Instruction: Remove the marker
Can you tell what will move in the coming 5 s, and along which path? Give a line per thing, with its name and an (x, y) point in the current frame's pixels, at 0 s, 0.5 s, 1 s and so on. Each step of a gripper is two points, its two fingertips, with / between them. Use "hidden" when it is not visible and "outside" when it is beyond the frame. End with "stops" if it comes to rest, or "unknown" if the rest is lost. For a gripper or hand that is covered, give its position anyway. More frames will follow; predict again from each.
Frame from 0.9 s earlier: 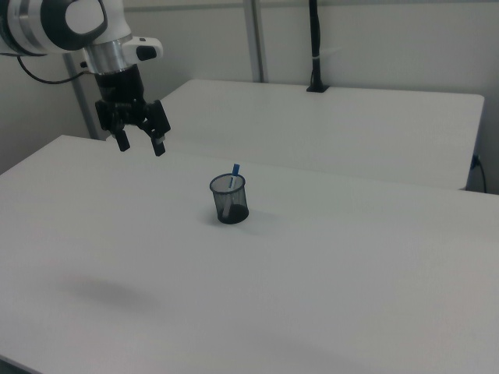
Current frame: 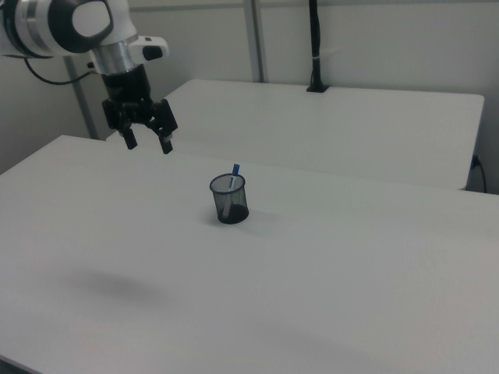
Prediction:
blue and white marker: (231, 192) (231, 192) (231, 192) (231, 192) (233, 184) (235, 175) (202, 181) (168, 187) (171, 210) (174, 215) (175, 215)
gripper: (167, 151)/(135, 148) (214, 146)/(183, 142) (239, 153)/(213, 146) (250, 172)/(232, 167) (244, 173)/(235, 171) (244, 161)/(239, 159) (226, 129)/(221, 128) (174, 158)/(168, 157) (175, 188)/(167, 187) (177, 165)/(151, 163) (163, 153)/(135, 154)

